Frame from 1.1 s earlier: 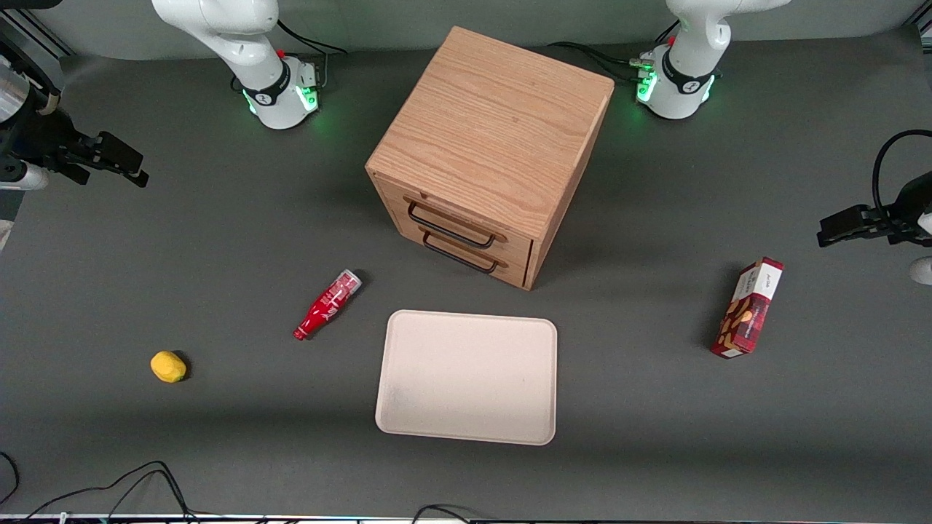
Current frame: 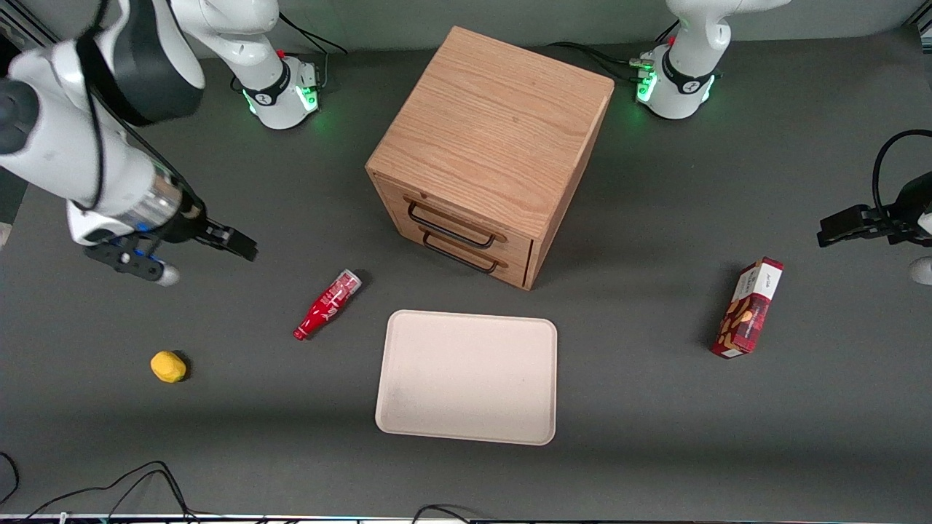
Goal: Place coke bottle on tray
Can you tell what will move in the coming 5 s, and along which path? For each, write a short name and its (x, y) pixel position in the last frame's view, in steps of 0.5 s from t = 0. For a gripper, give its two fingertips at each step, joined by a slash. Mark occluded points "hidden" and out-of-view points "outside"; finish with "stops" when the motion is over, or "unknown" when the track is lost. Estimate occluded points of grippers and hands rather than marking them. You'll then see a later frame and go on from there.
red coke bottle: (328, 304) (328, 304) (328, 304) (328, 304) (322, 310) (314, 321) (309, 342) (322, 364) (393, 376) (403, 380) (402, 380)
gripper: (211, 241)/(254, 256) (284, 264)/(315, 289) (310, 284)/(335, 309) (321, 292)/(344, 316) (327, 298)/(341, 312) (317, 309)/(331, 324) (275, 329)/(295, 343) (324, 354)/(349, 363) (387, 369)/(411, 371) (397, 373)/(418, 374) (391, 374)/(418, 377)

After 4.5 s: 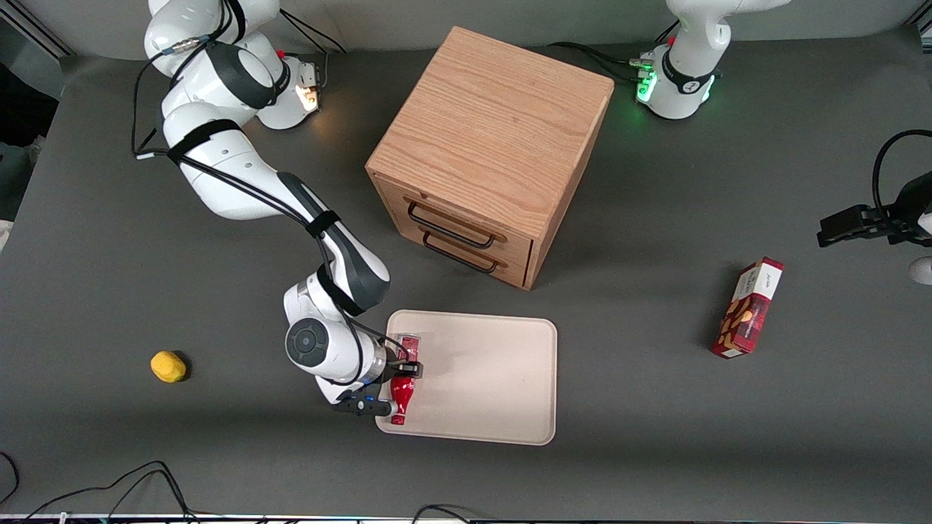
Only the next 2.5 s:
gripper: (396, 373)/(418, 375) (390, 374)/(419, 377) (368, 383)/(406, 387) (236, 355)/(282, 362) (178, 294)/(229, 301) (127, 222)/(178, 228)

